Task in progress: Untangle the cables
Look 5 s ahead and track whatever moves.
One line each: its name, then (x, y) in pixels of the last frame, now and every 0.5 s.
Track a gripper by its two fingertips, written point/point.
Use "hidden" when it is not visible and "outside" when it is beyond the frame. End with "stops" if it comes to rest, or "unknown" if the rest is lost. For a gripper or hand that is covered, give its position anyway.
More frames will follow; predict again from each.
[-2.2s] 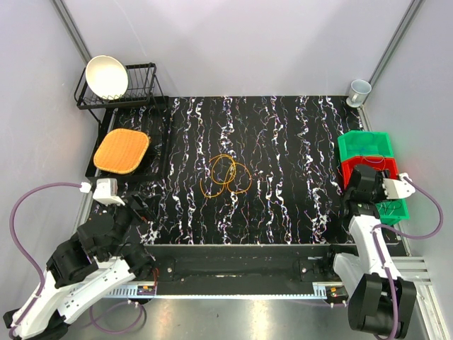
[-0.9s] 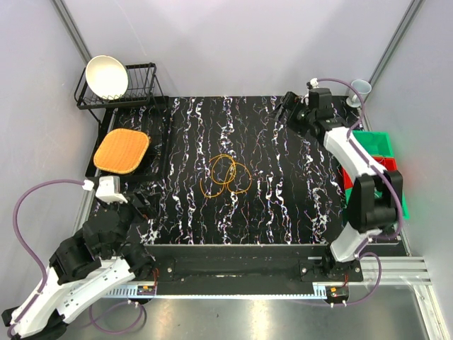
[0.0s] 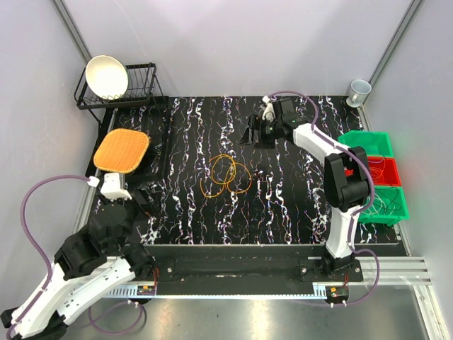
yellow cable: (226, 176) (226, 176) (226, 176) (226, 176) (224, 176) (224, 175) (223, 171) (225, 167) (225, 158) (230, 143) (235, 120)
robot's right gripper: (240, 144)/(254, 147) (236, 157)/(249, 159) (235, 165)/(247, 166) (232, 168)/(242, 167) (231, 169)/(239, 168) (239, 167)/(239, 167) (241, 166)/(241, 166) (242, 155)/(242, 155) (240, 151)/(240, 151) (245, 137)/(245, 137) (257, 108)/(257, 108)

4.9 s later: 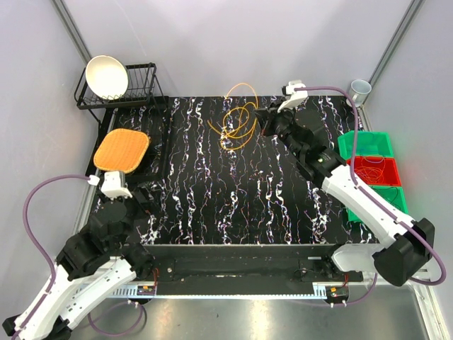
yellow cable: (236, 120) (234, 118) (244, 115) (289, 100) (343, 97) (377, 100) (385, 110) (383, 119) (378, 126) (371, 123) (382, 118)
robot's right gripper: (255, 110)/(255, 110) (247, 110)/(247, 110) (260, 103)/(260, 103) (308, 88)/(308, 88) (356, 87)/(356, 87) (384, 102)/(384, 102) (392, 108)/(392, 108) (389, 118)/(389, 118) (383, 116)/(383, 116) (383, 105)/(383, 105) (398, 100)/(398, 100)

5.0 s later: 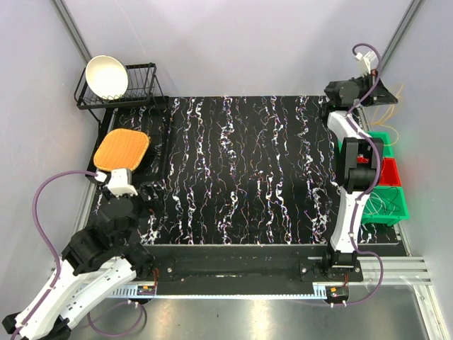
yellow cable: (383, 118) (383, 127) (378, 138) (377, 140) (372, 145) (370, 145) (366, 147) stops
robot's right gripper: (398, 100)/(398, 100) (400, 104)/(412, 101) (391, 112)/(406, 112) (397, 103)/(408, 118) (388, 110)/(397, 130) (366, 108)/(377, 125) (297, 89)/(312, 86) (268, 88)/(291, 82) (259, 113)/(282, 112) (254, 134)/(274, 134) (252, 129)/(271, 131)

